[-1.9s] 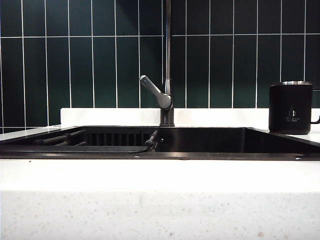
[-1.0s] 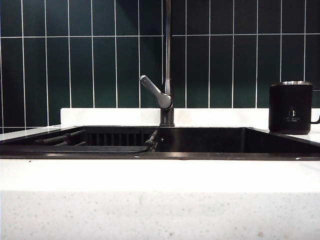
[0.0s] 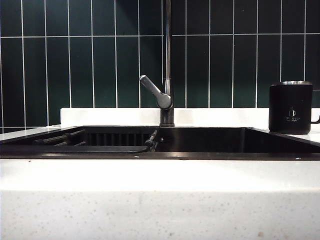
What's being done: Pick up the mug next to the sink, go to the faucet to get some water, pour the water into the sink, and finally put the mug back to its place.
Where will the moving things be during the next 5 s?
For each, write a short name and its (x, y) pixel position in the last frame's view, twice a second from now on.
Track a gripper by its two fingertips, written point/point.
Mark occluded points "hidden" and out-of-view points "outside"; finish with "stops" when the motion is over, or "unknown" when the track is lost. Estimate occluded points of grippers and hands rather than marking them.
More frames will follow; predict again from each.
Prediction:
robot's left gripper: outside outside (18, 5)/(20, 4) (29, 24)/(31, 24) (46, 35)/(51, 33) (80, 61)/(85, 60) (85, 68)/(90, 67) stops
robot's right gripper: outside outside outside outside outside outside (318, 113)/outside outside (315, 110)/outside (312, 116)/outside (316, 110)/outside

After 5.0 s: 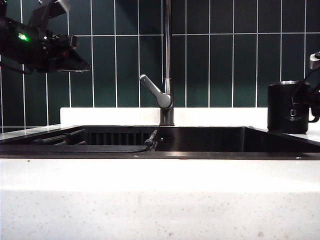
black mug with steel rim: (290, 107) (292, 102) (285, 86) (255, 64) (227, 49) (211, 36) (194, 33) (181, 32) (178, 28) (176, 28) (175, 29)
robot's left gripper: (86, 67)/(91, 66) (86, 67)/(91, 66) (86, 65)/(91, 64) (94, 47)/(99, 47) (108, 78)/(112, 78) (126, 75)/(130, 74) (135, 78)/(141, 77) (141, 80)/(148, 78) (148, 81)/(153, 78) (151, 79)/(155, 76) (153, 79)/(156, 74)
robot's right gripper: (316, 110)/outside (318, 99)/outside (319, 73)/outside (276, 52)/(278, 51) (250, 43)/(253, 43) (231, 31)/(233, 31) (213, 35)/(215, 35) (200, 29)/(202, 29) (197, 26)/(199, 27) (197, 23)/(199, 23) (196, 26)/(198, 27)

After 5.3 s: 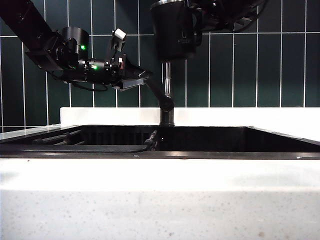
black mug with steel rim: (175, 30) (175, 32) (175, 36) (176, 38) (180, 42) (185, 47) (214, 67) (229, 88) (238, 92) (247, 96) (234, 85)
robot's left gripper: (153, 78)/(156, 74) (154, 79)/(157, 74) (149, 81)/(155, 79) (145, 81)/(153, 81) (140, 63)/(147, 60) (130, 31)/(139, 27) (99, 35)/(108, 30) (85, 50)/(96, 45) (86, 48)/(96, 42) stops
robot's right gripper: (196, 27)/(198, 28) (196, 30)/(198, 30) (196, 34)/(197, 34) (196, 35)/(198, 35) (196, 36)/(198, 36) (204, 38)/(205, 38) (228, 52)/(229, 51) (234, 67)/(235, 66) (236, 78)/(237, 77) (232, 72)/(232, 71) (216, 61)/(216, 60)

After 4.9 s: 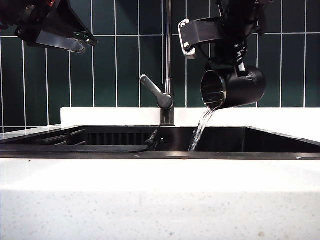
black mug with steel rim: (234, 86) (234, 77) (234, 73) (253, 56) (272, 49) (281, 72) (284, 94) (283, 103) (290, 106) (294, 107) (294, 107)
robot's left gripper: (86, 47)/(97, 41) (86, 47)/(96, 41) (86, 47)/(96, 41) (86, 49)/(96, 42) (85, 50)/(96, 43) (85, 50)/(96, 43) (85, 50)/(96, 43) (84, 54)/(95, 47) (84, 54)/(95, 47) (84, 56)/(94, 48) (69, 31)/(79, 21)
robot's right gripper: (216, 63)/(216, 62) (217, 52)/(217, 51) (219, 48)/(219, 46) (262, 29)/(263, 28) (301, 37)/(302, 36) (308, 59)/(309, 59) (313, 88)/(314, 88) (316, 93)/(317, 93) outside outside outside

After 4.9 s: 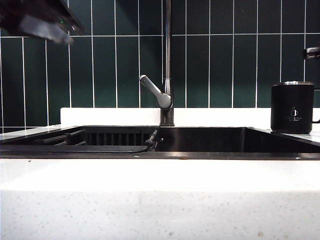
robot's left gripper: (74, 39)/(84, 30) (46, 20)/(55, 10) outside outside outside outside/(4, 50) outside/(2, 45) outside/(0, 63) outside outside outside
robot's right gripper: outside outside outside outside outside outside (303, 15)/(309, 17) (310, 47)/(317, 48) (316, 82)/outside outside outside

